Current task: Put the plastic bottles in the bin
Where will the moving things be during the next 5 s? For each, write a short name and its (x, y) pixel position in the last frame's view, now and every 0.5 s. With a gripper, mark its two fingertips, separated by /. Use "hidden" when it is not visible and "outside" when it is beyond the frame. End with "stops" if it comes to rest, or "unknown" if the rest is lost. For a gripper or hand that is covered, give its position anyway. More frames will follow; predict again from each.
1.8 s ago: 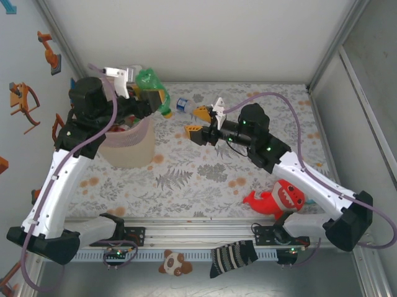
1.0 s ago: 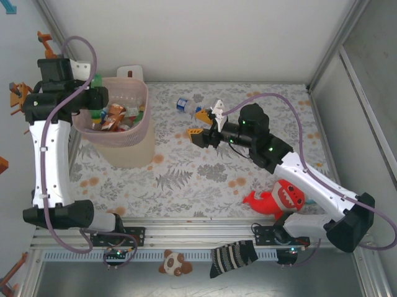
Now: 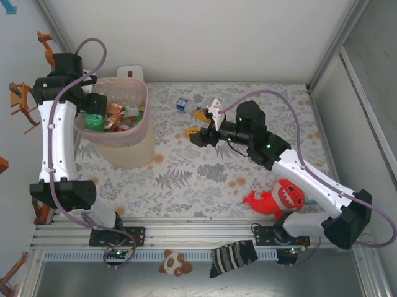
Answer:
green plastic bottle: (94, 118) (97, 121) (103, 123) (110, 125) (112, 126) stops
robot's left gripper: (76, 103)/(99, 107) (82, 103)/(100, 106) (100, 113)/(112, 114) (104, 110)/(117, 111) (113, 121)/(119, 121) (110, 117)/(119, 117) (106, 112)/(117, 112) (108, 113)/(119, 113) (110, 112)/(121, 111) (111, 112)/(122, 112) (115, 112)/(125, 112)
robot's right gripper: (186, 130)/(194, 117) (186, 130)/(194, 117) (186, 130)/(194, 116) (186, 130)/(194, 116) (186, 130)/(194, 116) (189, 120)/(198, 109) (203, 114)/(209, 105) (199, 116)/(203, 105) (197, 114)/(201, 104) (196, 112)/(198, 107) (200, 115)/(202, 110)

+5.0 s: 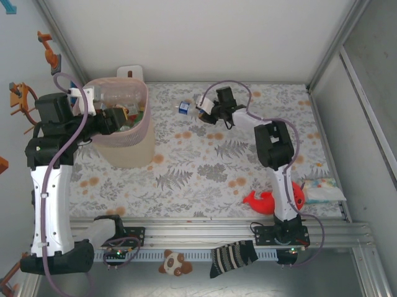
clear bottle with blue label: (187, 110) (191, 93) (192, 74) (187, 74) (181, 74) (177, 74) (176, 74) (157, 70) (122, 76) (100, 103) (92, 113)
robot's left gripper: (115, 112)/(125, 112) (131, 102)/(141, 103) (150, 88)/(162, 91) (171, 76)/(182, 86) (180, 73)/(190, 82) (181, 73)/(189, 81) (182, 74)/(188, 80) (163, 67)/(171, 71) (114, 74)/(127, 75) (90, 103)/(103, 103) (79, 109)/(94, 110)
robot's right gripper: (200, 115)/(202, 110) (204, 106)/(207, 101) (205, 94)/(210, 89) (196, 97)/(201, 91) (194, 98)/(198, 92) (192, 100)/(197, 94) (192, 100)/(197, 94) (195, 109)/(206, 94) (199, 116)/(210, 102) (200, 118)/(210, 105) (200, 121)/(210, 108)

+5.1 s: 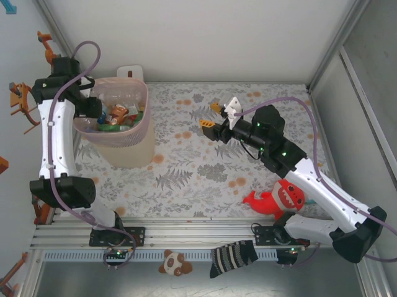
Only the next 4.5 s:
green plastic bottle: (112, 127) (107, 131) (107, 131) (107, 131) (107, 130) (111, 121) (115, 110) (116, 108) (117, 105) (117, 103)
clear bottle with blue label: (91, 114) (92, 115) (93, 113) (94, 113) (94, 111) (97, 104) (101, 95) (102, 92) (102, 90) (103, 88)
cream bin with pink rim: (117, 121) (114, 124) (114, 124) (114, 124) (114, 124) (116, 116) (119, 107) (120, 105) (120, 103) (121, 101)
robot's left gripper: (81, 111)/(95, 112) (74, 102)/(99, 104) (78, 110)/(103, 110) (85, 146)/(111, 143) (102, 168)/(123, 160) (105, 160)/(127, 155) (115, 144)/(136, 144) (116, 140)/(136, 141) stops
robot's right gripper: (200, 121)/(210, 108) (203, 120)/(214, 107) (207, 120)/(218, 107) (209, 126)/(220, 114) (228, 139)/(244, 129) (263, 149)/(287, 148) (267, 146)/(288, 147) (265, 142)/(285, 143) (266, 137)/(287, 139) (266, 138)/(287, 139)

